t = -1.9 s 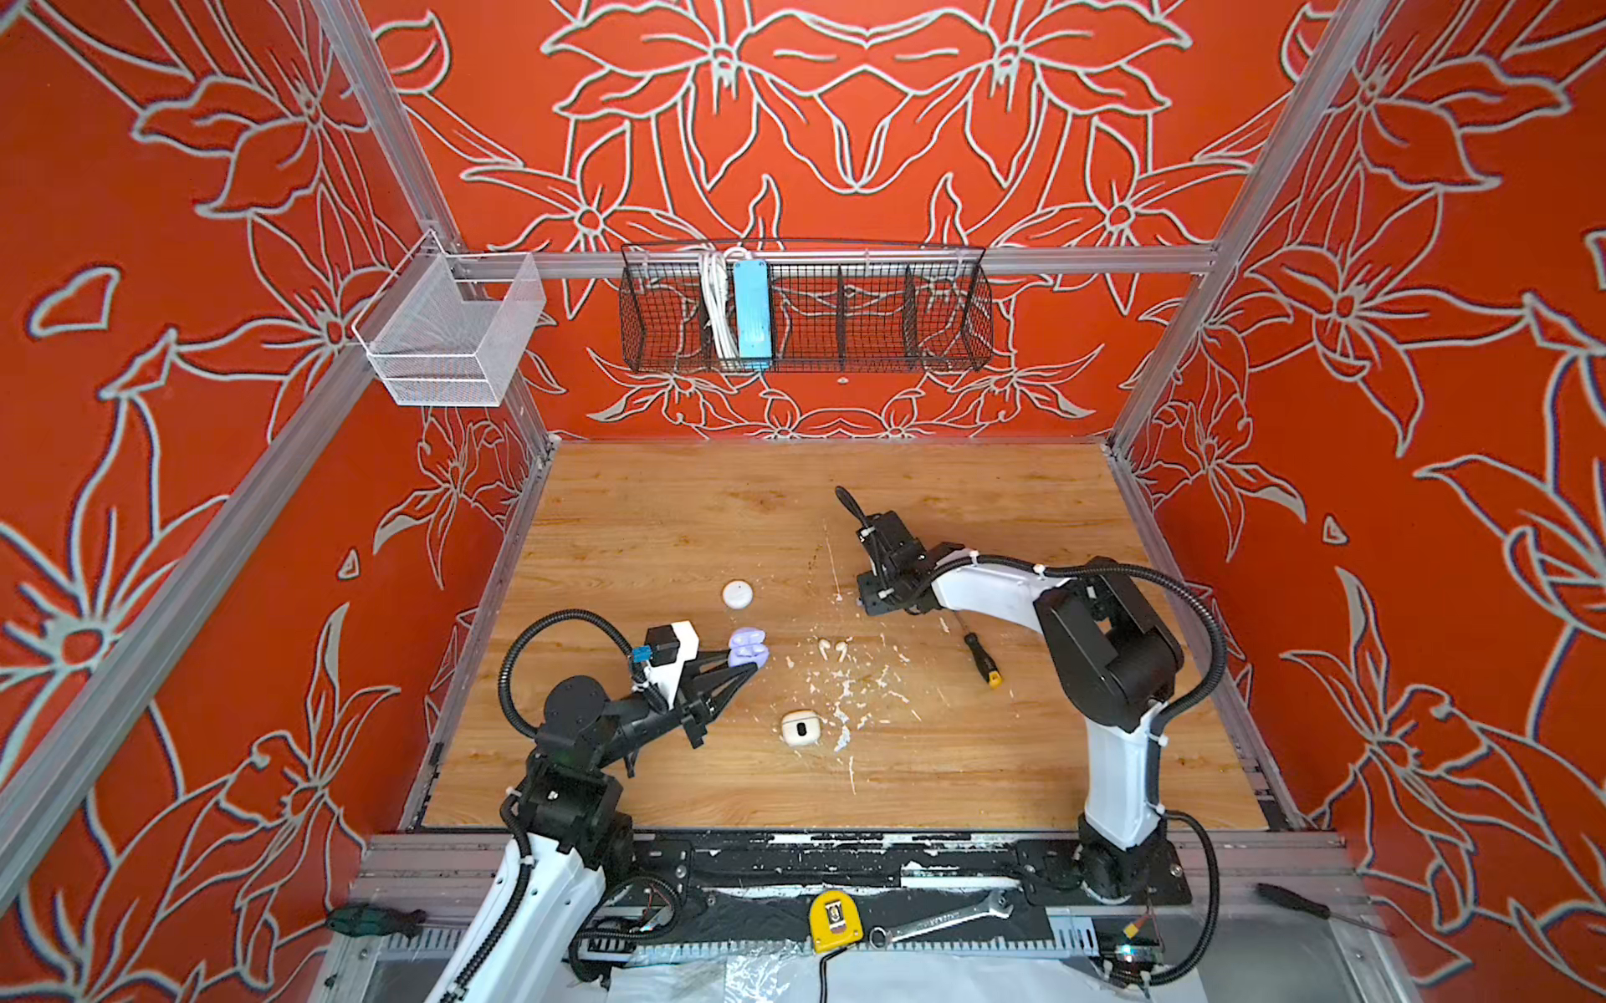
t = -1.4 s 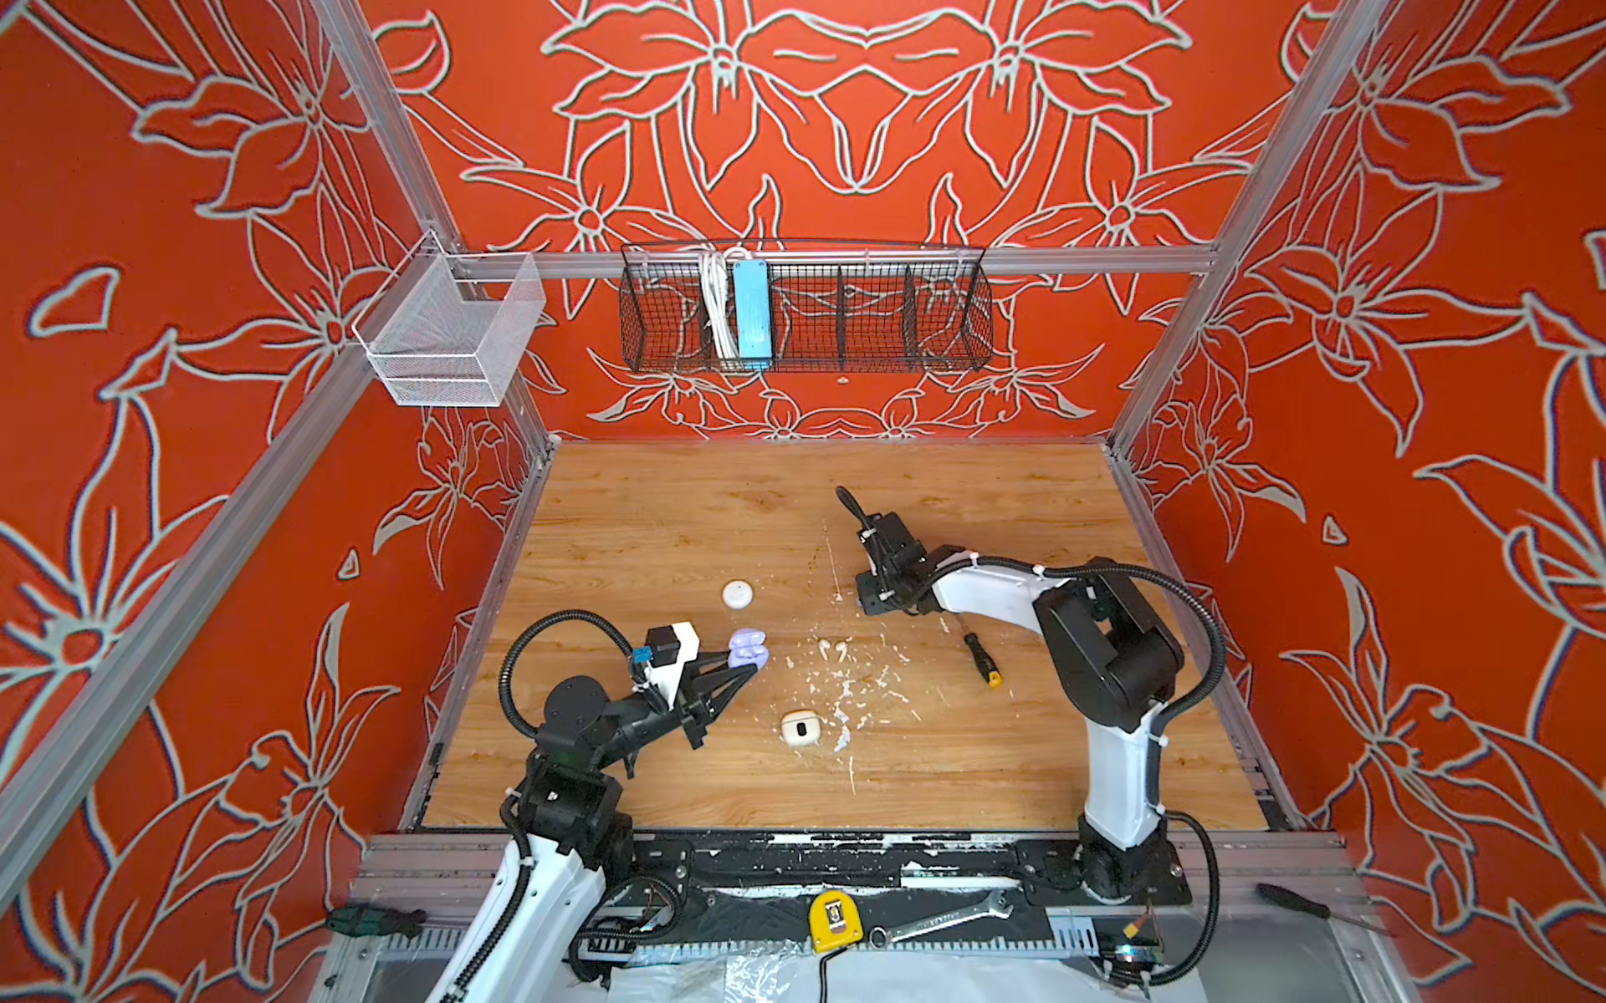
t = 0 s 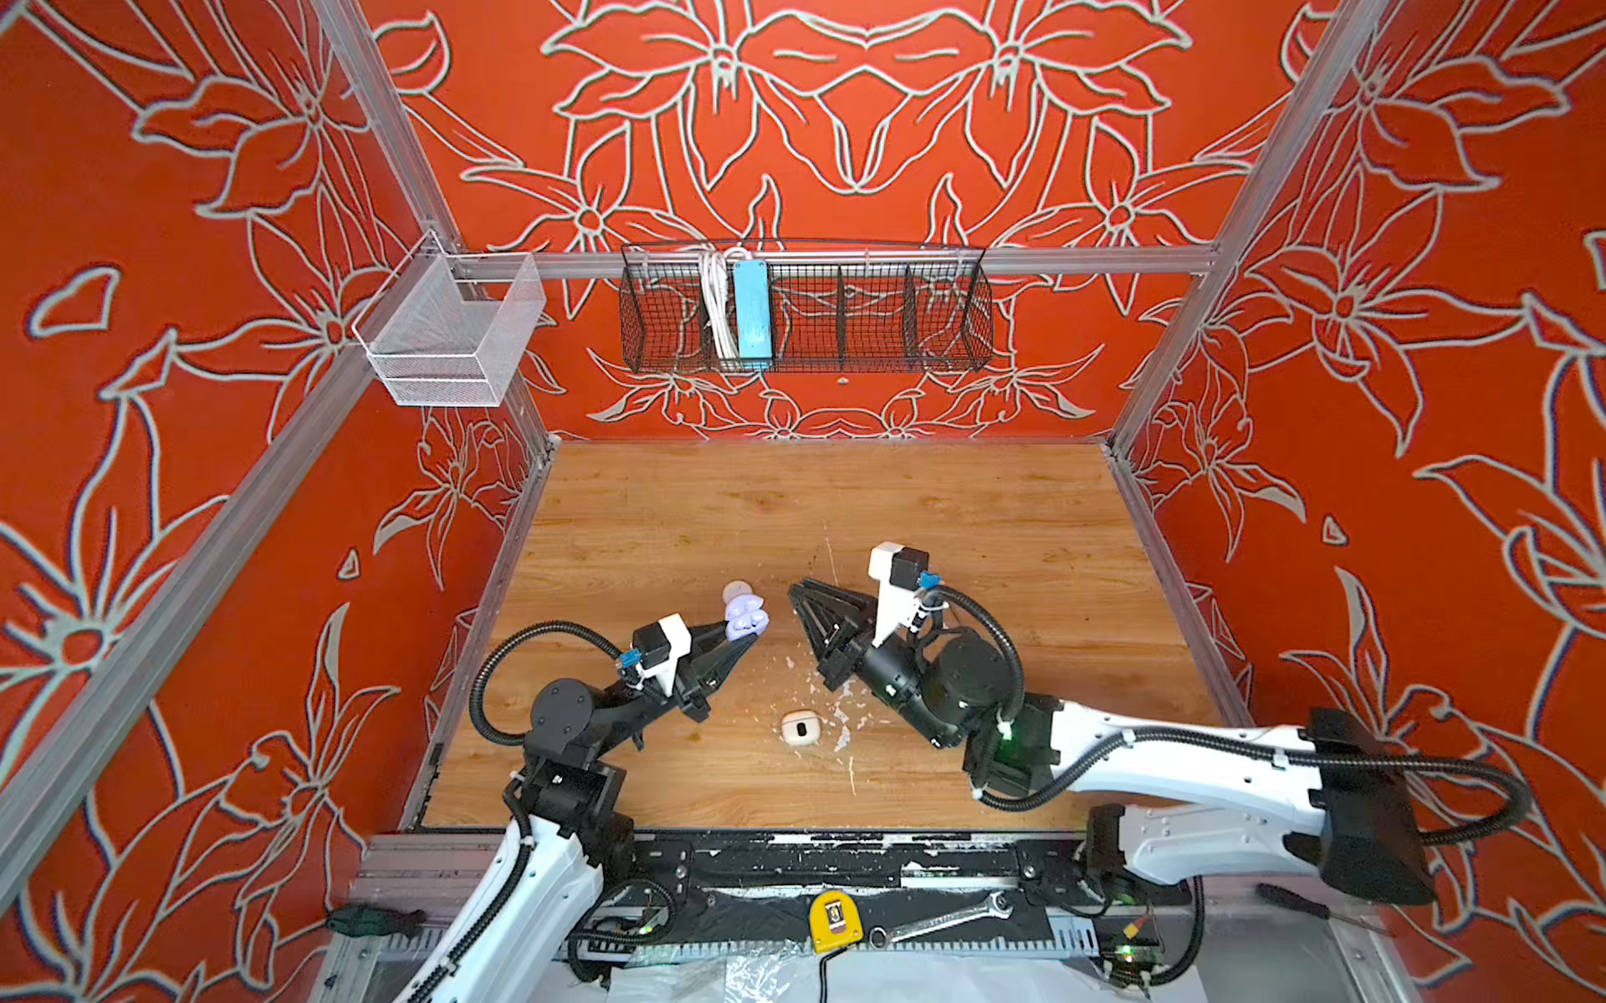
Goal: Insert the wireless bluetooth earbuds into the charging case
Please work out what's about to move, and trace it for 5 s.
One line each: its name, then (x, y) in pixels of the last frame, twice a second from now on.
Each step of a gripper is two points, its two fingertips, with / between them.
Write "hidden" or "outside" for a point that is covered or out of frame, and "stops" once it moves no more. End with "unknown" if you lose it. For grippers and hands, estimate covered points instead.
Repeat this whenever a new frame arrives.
purple charging case: (745, 617) (743, 628) (734, 623) (730, 619) (729, 617) (728, 615) (729, 616) (739, 623) (745, 638) (744, 653) (741, 654)
purple earbud: hidden hidden hidden hidden hidden (735, 604) (737, 612) (745, 624) (749, 640) (747, 656) (744, 657)
left gripper: (735, 624)/(755, 637) (733, 636)/(756, 648) (724, 631)/(749, 643) (720, 626)/(745, 639) (719, 625)/(743, 637) (718, 623)/(741, 635) (719, 623)/(740, 637) (728, 630)/(751, 644) (733, 644)/(757, 656) (731, 658)/(754, 668) (729, 659)/(752, 670)
right gripper: (790, 589)/(800, 582) (759, 599)/(767, 592) (752, 599)/(759, 591) (737, 597)/(745, 588) (735, 600)/(744, 591) (733, 603)/(743, 595) (734, 615)/(756, 600) (752, 599)/(771, 596) (795, 593)/(808, 603) (839, 603)/(851, 616) (842, 606)/(851, 617)

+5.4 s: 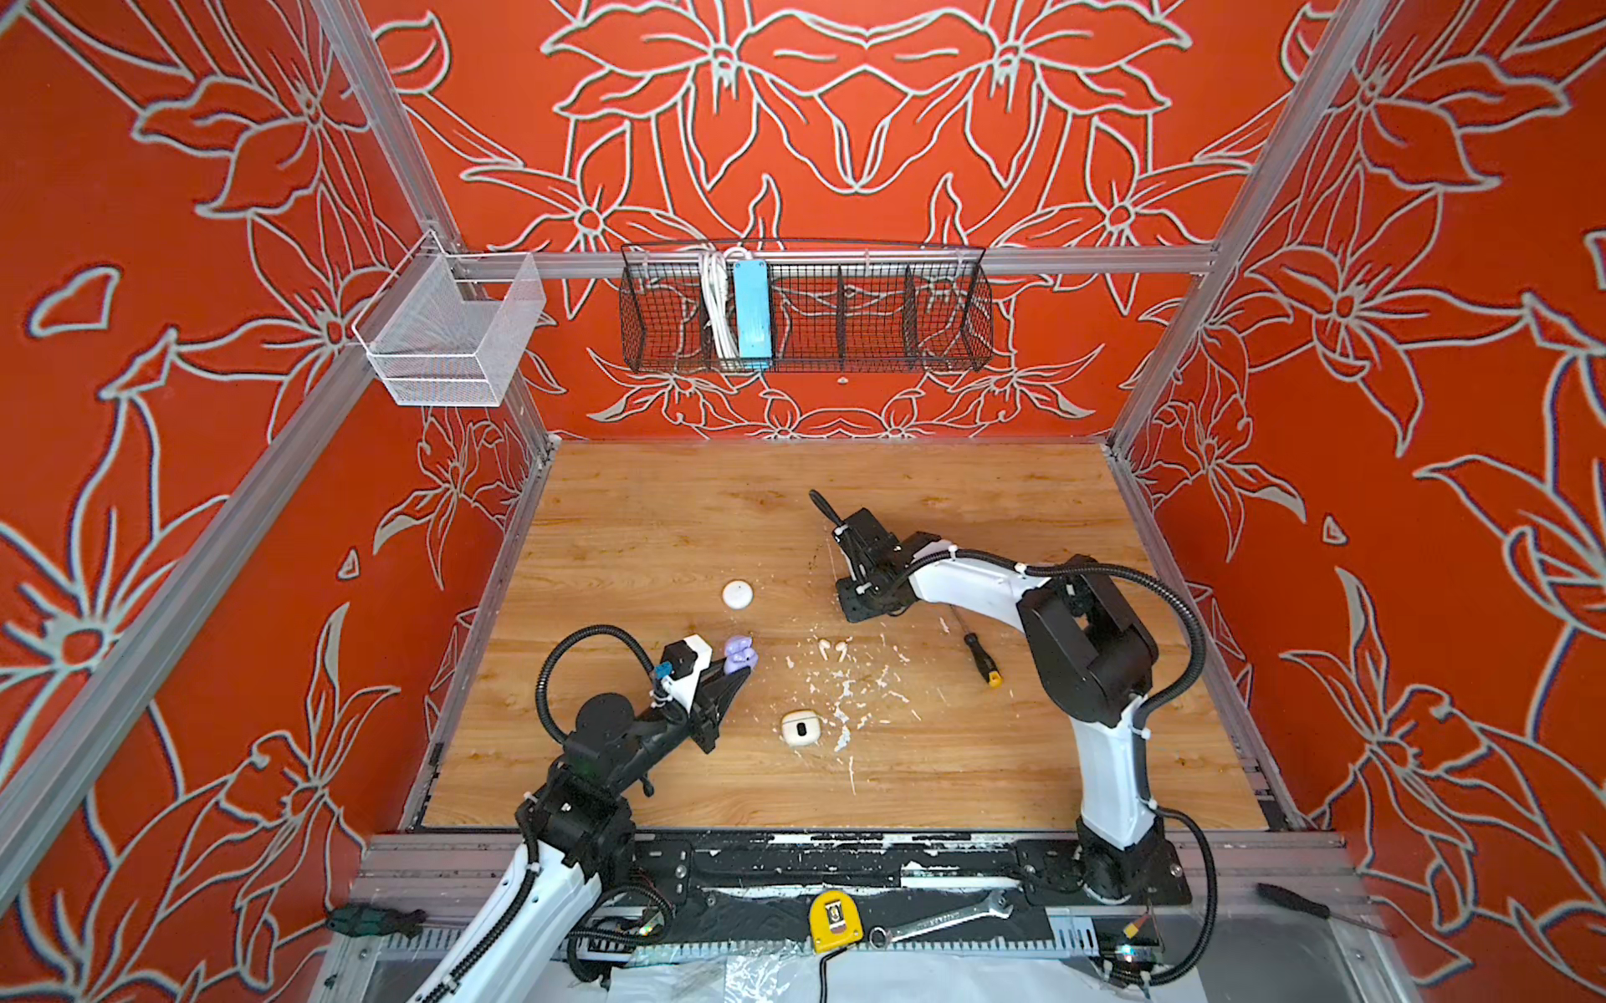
right gripper: (843, 609)/(851, 619) (843, 612)/(851, 619) (833, 617)/(841, 627) (781, 617)/(789, 617) (746, 617)/(754, 612) (737, 618)/(745, 612) (731, 625)/(742, 616) (723, 640)/(741, 626) stops

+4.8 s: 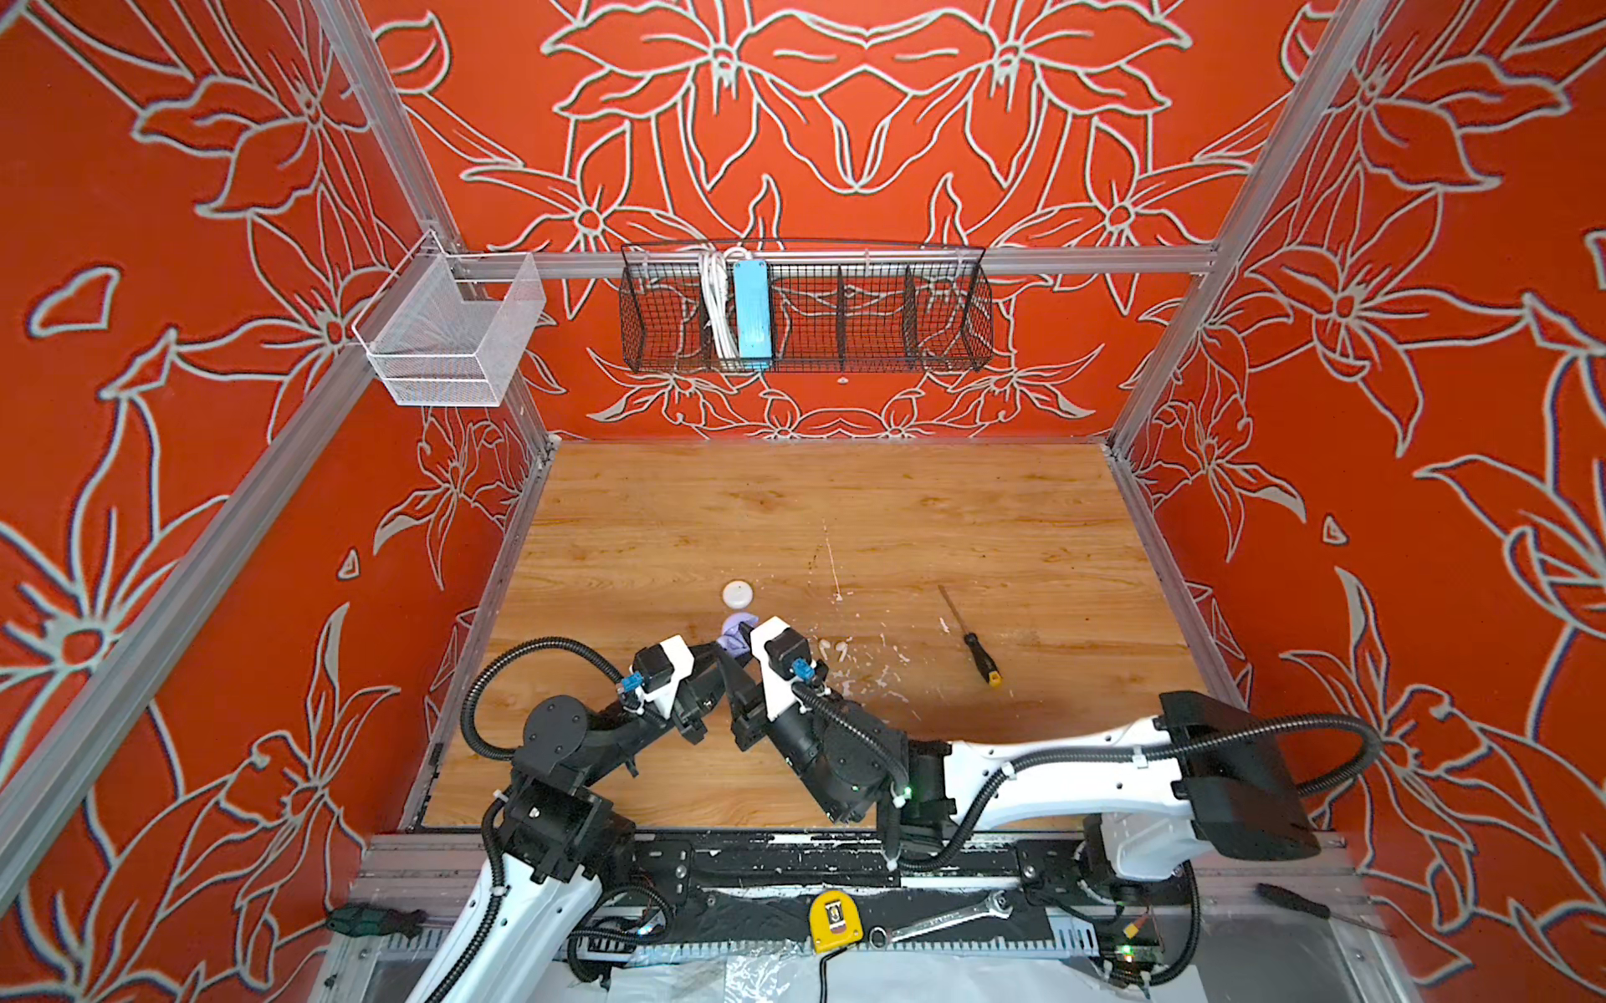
right gripper: (718, 649)/(743, 629) (728, 634)/(743, 627) (732, 628)/(747, 621) (851, 591)/(866, 585) (867, 636)/(880, 649) (863, 677)/(873, 697) stops

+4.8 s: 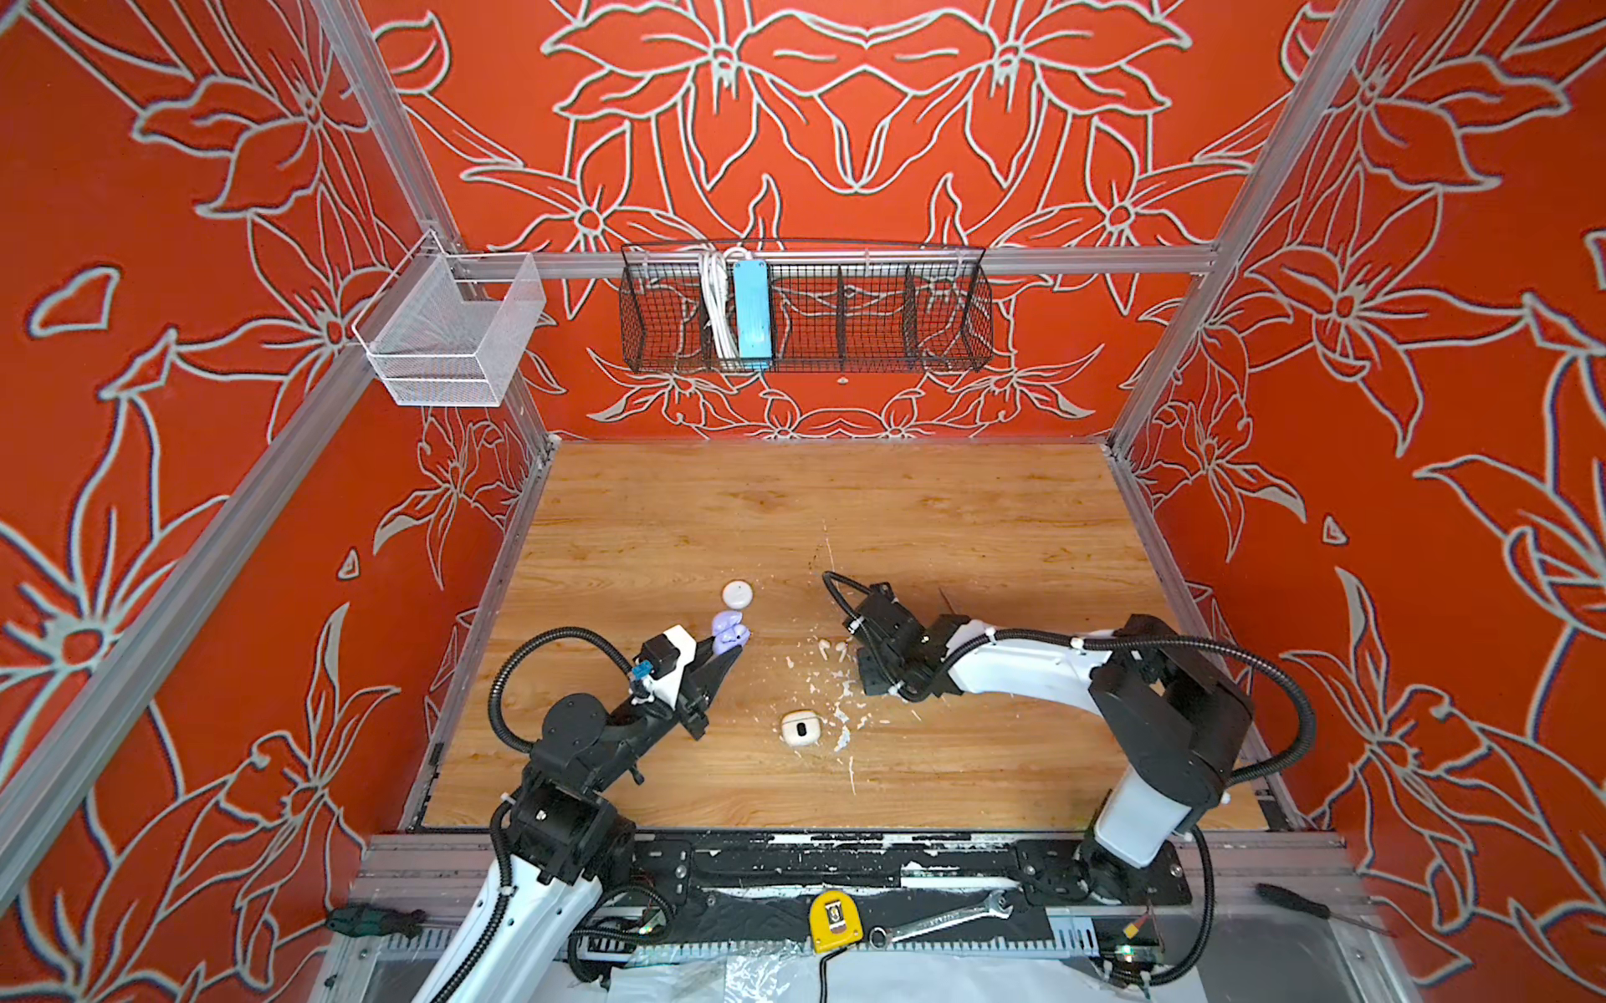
right gripper: (861, 682)/(871, 695) (863, 685)/(871, 695) (843, 687)/(851, 700) (788, 651)/(797, 653) (733, 614)/(743, 607) (732, 612)/(742, 605) (731, 610)/(741, 603) (729, 609)/(740, 602) (730, 611)/(742, 604) (730, 616)/(743, 610) (732, 625)/(745, 618)

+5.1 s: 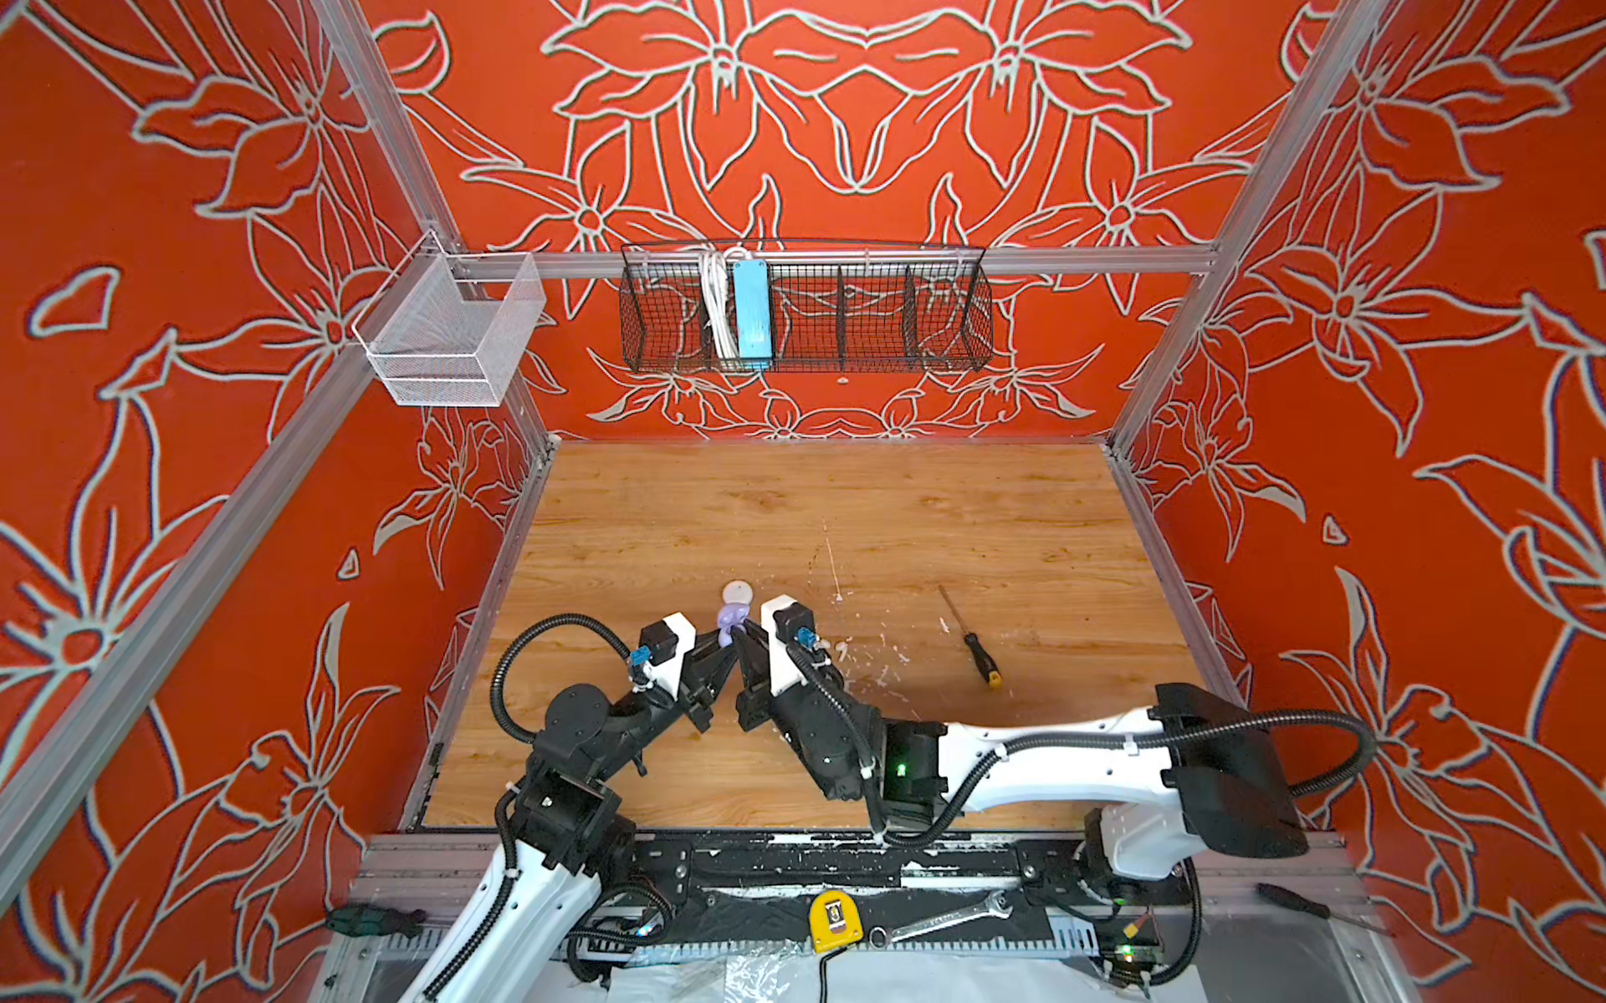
purple charging case: (733, 622) (731, 619) (736, 619) (749, 629) (755, 630) (753, 634) (785, 675) (798, 697) (800, 702) (800, 697) (772, 611)
purple earbud: (730, 629) (731, 624) (736, 624) (749, 634) (755, 635) (753, 639) (783, 682) (795, 705) (795, 707) hidden hidden
left gripper: (720, 629)/(743, 642) (718, 626)/(741, 638) (723, 627)/(747, 637) (734, 637)/(756, 650) (740, 638)/(760, 653) (740, 642)/(760, 657) (775, 675)/(790, 697) (790, 695)/(800, 717) (793, 697)/(803, 720) (798, 687)/(806, 710) (760, 609)/(779, 625)
right gripper: (733, 627)/(745, 619) (731, 645)/(754, 627) (748, 657)/(770, 637) (759, 648)/(770, 638) (756, 650)/(768, 640) (758, 642)/(770, 632) (848, 577)/(873, 562) (790, 659)/(806, 634) (785, 675)/(800, 649) (798, 667)/(813, 642) (836, 632)/(857, 613)

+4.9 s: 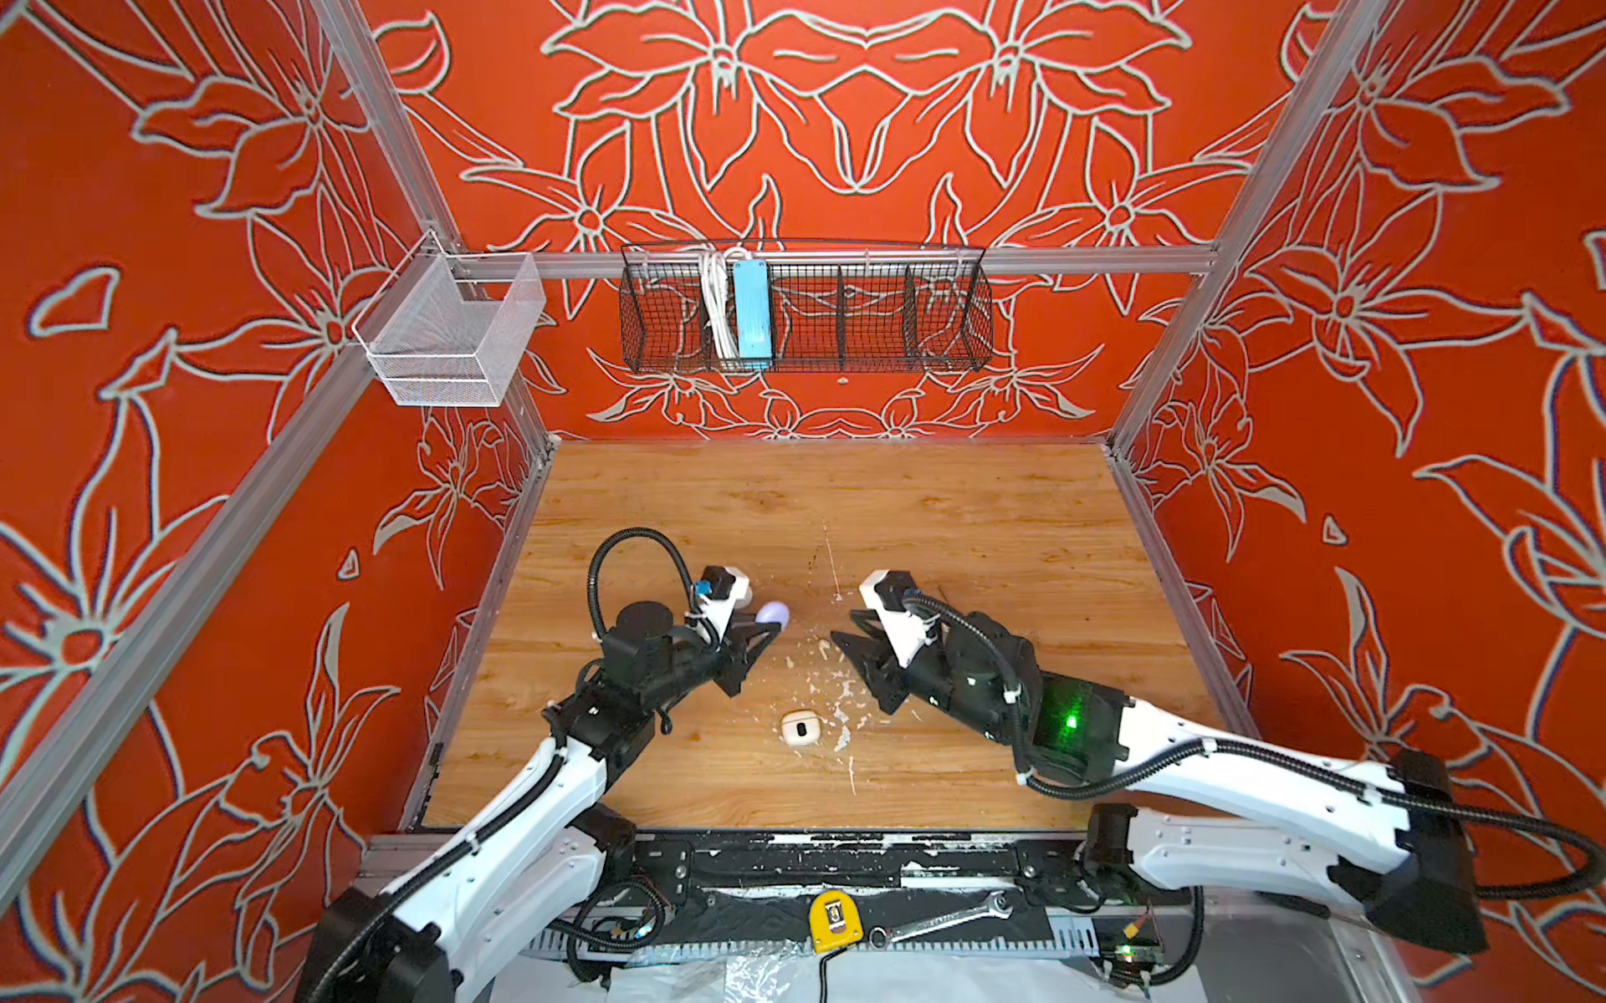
white charging case: (800, 727) (800, 727) (800, 727) hidden hidden hidden hidden hidden hidden (836, 670) (828, 662)
left gripper: (758, 614)/(778, 629) (770, 587)/(782, 608) (787, 588)/(797, 610) (768, 596)/(772, 629) (729, 620)/(732, 661) (702, 646)/(710, 688) (706, 647)/(714, 690) (710, 647)/(715, 690) (735, 651)/(740, 677) (760, 654)/(765, 664) (772, 668)/(795, 690)
right gripper: (831, 634)/(851, 614) (860, 622)/(884, 608) (834, 680)/(859, 659) (800, 715)/(829, 716) (779, 743)/(811, 764) (779, 766)/(809, 789) (779, 768)/(812, 794) (778, 762)/(813, 790) (802, 722)/(831, 725) (826, 682)/(848, 659) (818, 678)/(843, 647)

